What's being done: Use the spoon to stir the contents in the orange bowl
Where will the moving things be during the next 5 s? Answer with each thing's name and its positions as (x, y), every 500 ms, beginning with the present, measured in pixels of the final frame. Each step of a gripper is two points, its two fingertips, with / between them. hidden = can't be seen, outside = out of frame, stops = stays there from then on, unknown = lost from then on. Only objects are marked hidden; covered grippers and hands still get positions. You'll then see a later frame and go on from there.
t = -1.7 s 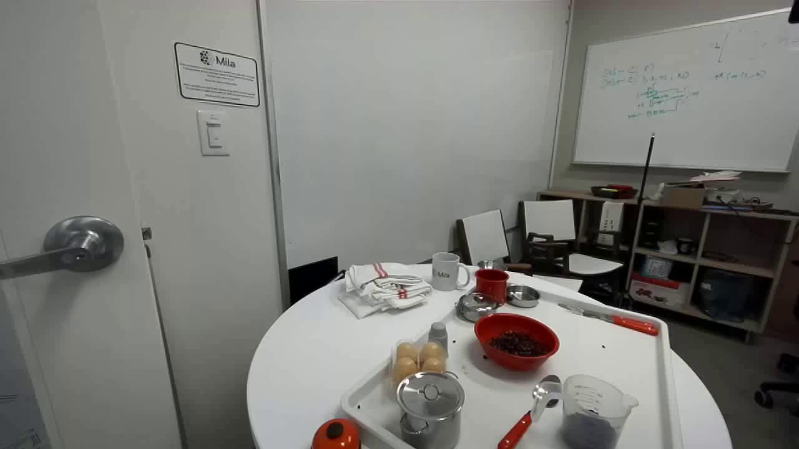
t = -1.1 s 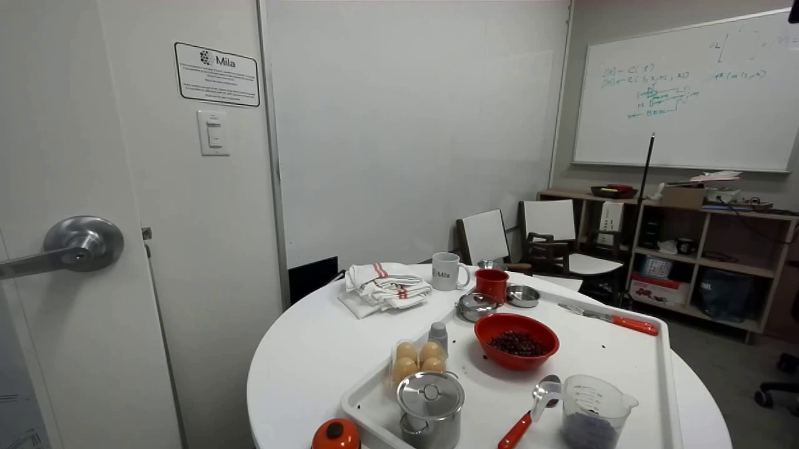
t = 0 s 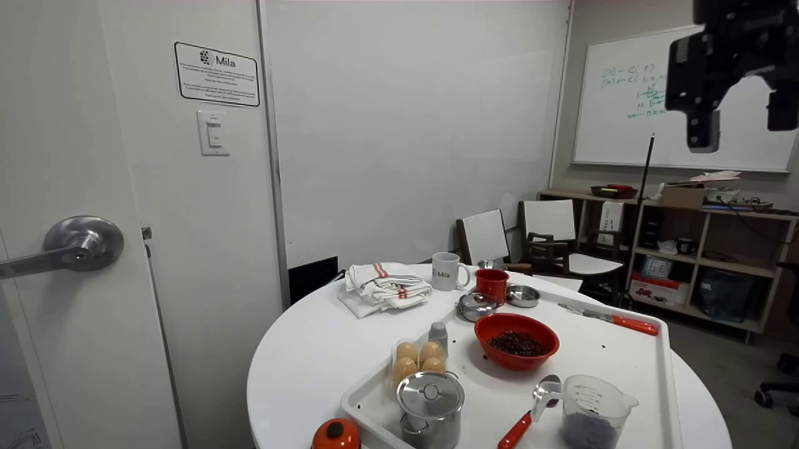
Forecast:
gripper: (781, 131)/(707, 153) (729, 176)/(646, 195) (760, 180)/(663, 202) (781, 232)/(664, 249) (769, 283)/(654, 294) (747, 306)/(635, 315) (665, 331)/(567, 315) (620, 373)/(538, 331) (600, 370)/(526, 330) (582, 387)/(507, 346) (572, 387)/(500, 348)

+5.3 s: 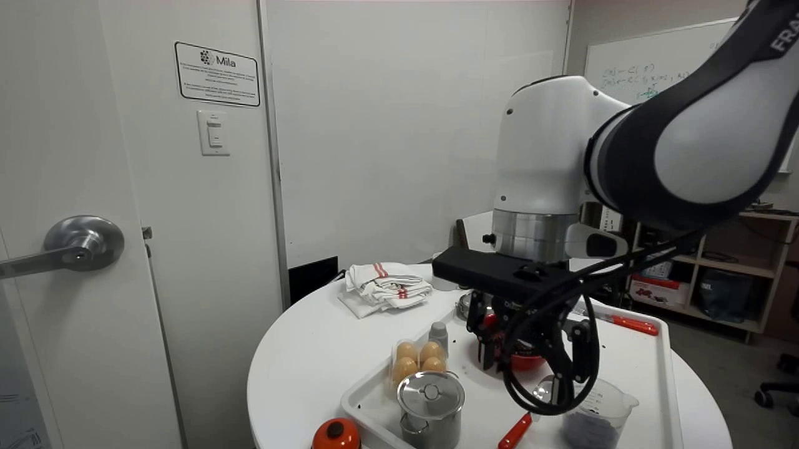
metal spoon with orange handle: (532, 410) (532, 410) (532, 410) (532, 411) (532, 415) (527, 415) (520, 414) (517, 405) (513, 372) (508, 344) (508, 337)
gripper: (555, 403)/(490, 369) (566, 442)/(503, 409) outside/(498, 437) outside/(489, 439) outside outside (493, 442)/(482, 433) (498, 433)/(486, 424) (495, 403)/(484, 394) (490, 373)/(478, 365) (493, 351)/(482, 346)

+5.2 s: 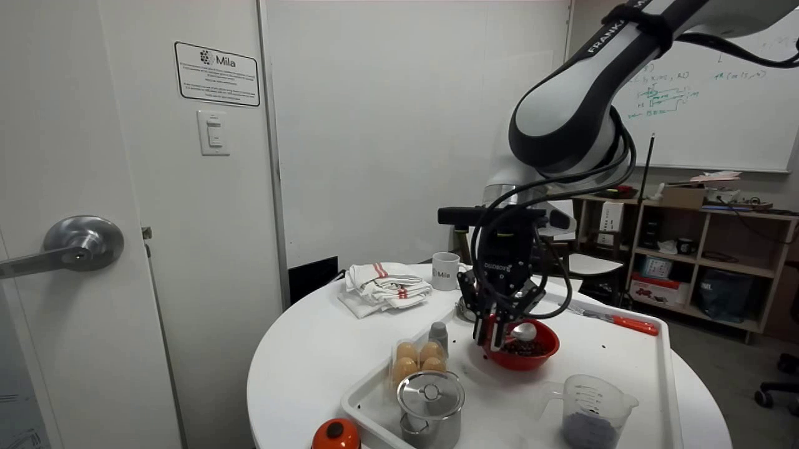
metal spoon with orange handle: (509, 337) (508, 342) (506, 333) (507, 313) (509, 307) (508, 303) (510, 295) (514, 294) (517, 297) (518, 304) (521, 312)
gripper: (494, 351)/(483, 347) (493, 354)/(482, 350) (493, 346)/(482, 342) (499, 312)/(488, 308) (501, 315)/(490, 311) (496, 303)/(486, 300) (494, 269)/(484, 267) (503, 264)/(493, 263) (519, 261)/(509, 260) (521, 271)/(511, 270) (521, 279)/(511, 278)

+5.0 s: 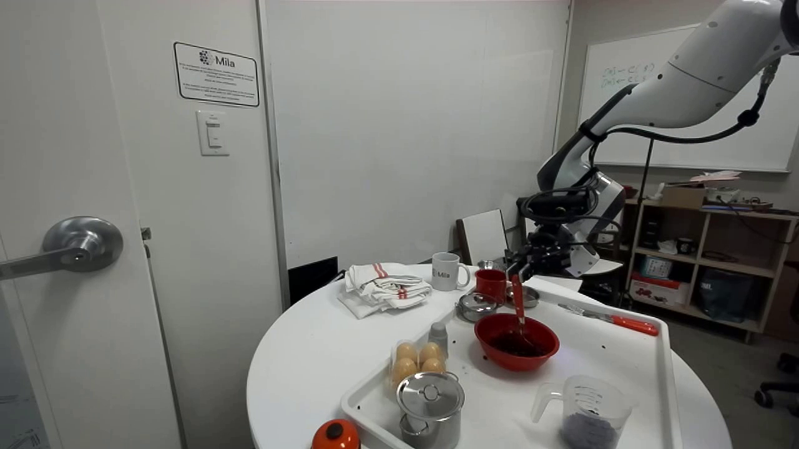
metal spoon with orange handle: (521, 312) (517, 311) (499, 300) (489, 297) (502, 302) (513, 307) (513, 307) (518, 310) (514, 322) (504, 326) (504, 320)
gripper: (521, 279)/(511, 278) (518, 279)/(509, 278) (498, 265)/(490, 264) (489, 265)/(479, 264) (513, 264)/(503, 263) (517, 273)/(508, 272) (514, 274)/(505, 273) (514, 273)/(506, 273) (510, 287)/(502, 286) (502, 303)/(491, 302) (505, 283)/(495, 282)

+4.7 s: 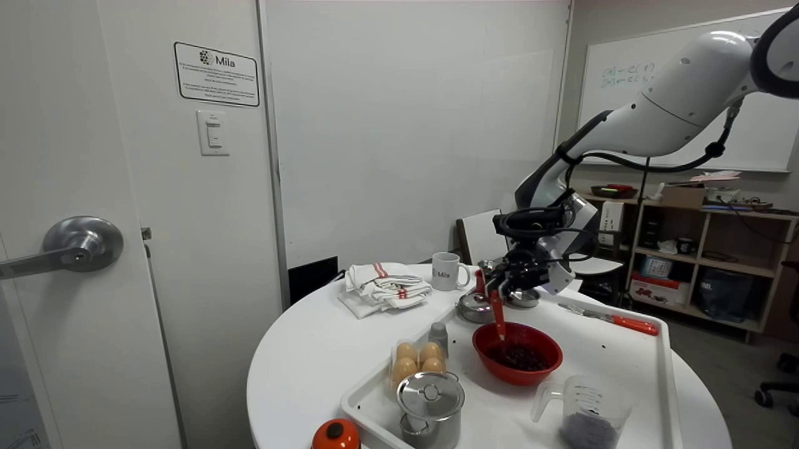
metal spoon with orange handle: (501, 324) (507, 317) (513, 313) (515, 332) (513, 323) (510, 313) (513, 314) (505, 322) (499, 327) (506, 318) (510, 312)
gripper: (501, 295)/(491, 294) (508, 276)/(500, 276) (514, 281)/(505, 280) (517, 301)/(506, 301) (509, 295)/(498, 294) (508, 276)/(499, 275) (513, 277)/(504, 277) (505, 288)/(495, 288) (500, 295)/(488, 295) (506, 285)/(497, 284) (511, 277)/(502, 277)

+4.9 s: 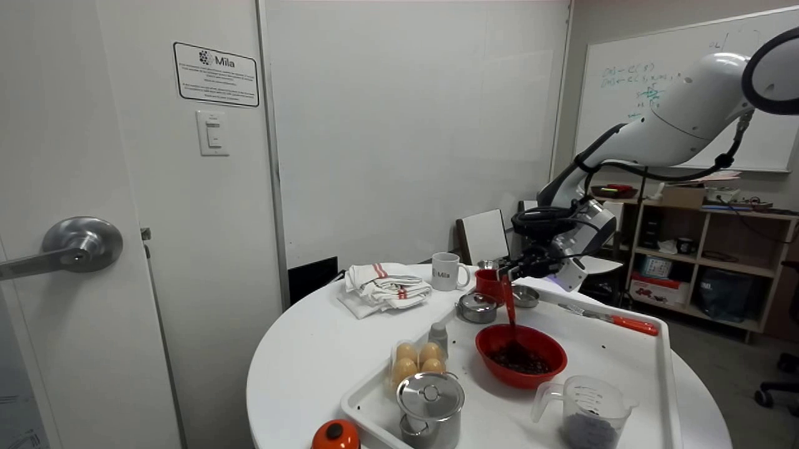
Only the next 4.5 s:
metal spoon with orange handle: (511, 312) (508, 310) (500, 322) (497, 327) (505, 315) (506, 298) (523, 293) (561, 295) (603, 306) (621, 319)
gripper: (510, 278)/(502, 278) (510, 274)/(502, 273) (498, 290)/(489, 290) (497, 296)/(487, 296) (505, 282)/(496, 282) (505, 263)/(496, 262) (516, 256)/(505, 256) (555, 273)/(544, 273) (609, 302)/(597, 303) (640, 321)/(628, 322)

